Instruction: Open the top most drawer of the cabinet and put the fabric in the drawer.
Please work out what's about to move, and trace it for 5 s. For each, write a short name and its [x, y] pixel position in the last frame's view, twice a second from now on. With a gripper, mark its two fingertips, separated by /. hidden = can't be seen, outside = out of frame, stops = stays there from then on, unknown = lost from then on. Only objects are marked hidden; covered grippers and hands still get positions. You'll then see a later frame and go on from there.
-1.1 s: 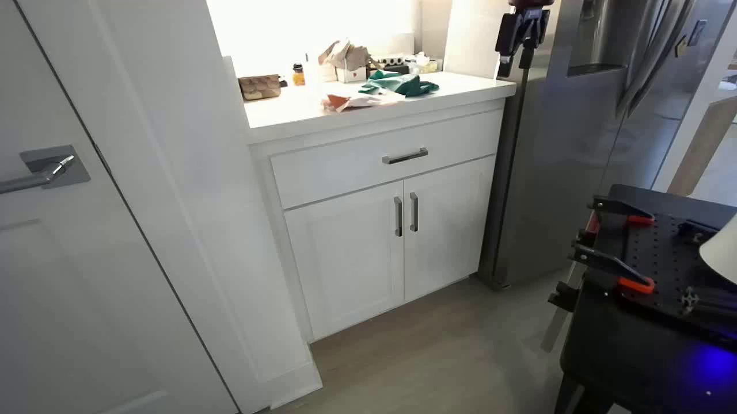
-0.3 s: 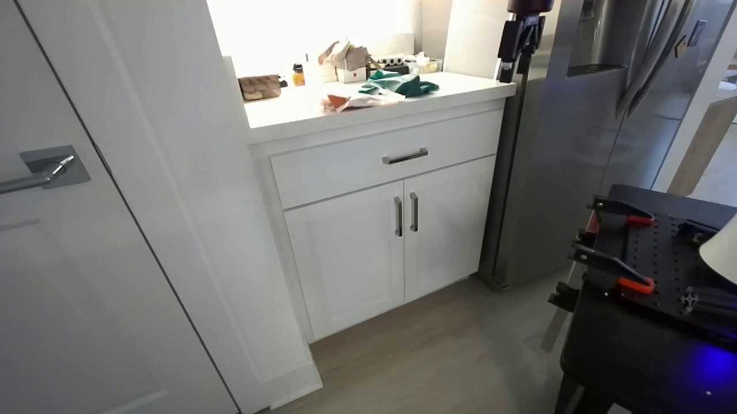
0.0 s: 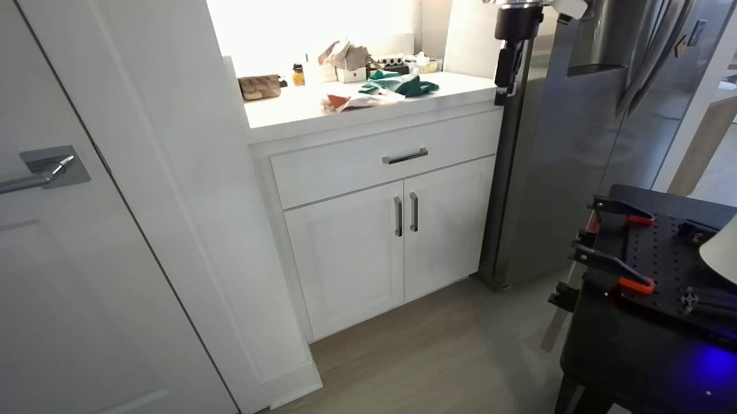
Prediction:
gripper: [505, 94]/[500, 105] [479, 113]/[485, 135] [468, 108]/[477, 138] [463, 125]/[471, 157] [462, 133]/[470, 166] [463, 140]/[467, 173] [452, 146]/[455, 176] [425, 154]/[428, 184] [414, 154]/[418, 183] [432, 145]/[434, 173] [438, 138]/[437, 166]

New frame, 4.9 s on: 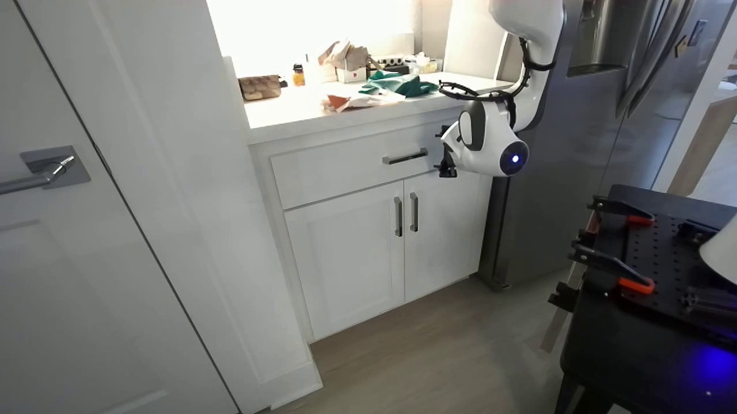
gripper: [438, 138]/[438, 166] [431, 140]/[430, 167] [419, 145]/[418, 173] [413, 150]/[413, 177] [409, 155]/[409, 167] [410, 156]/[410, 163] [410, 157]/[410, 161] stops

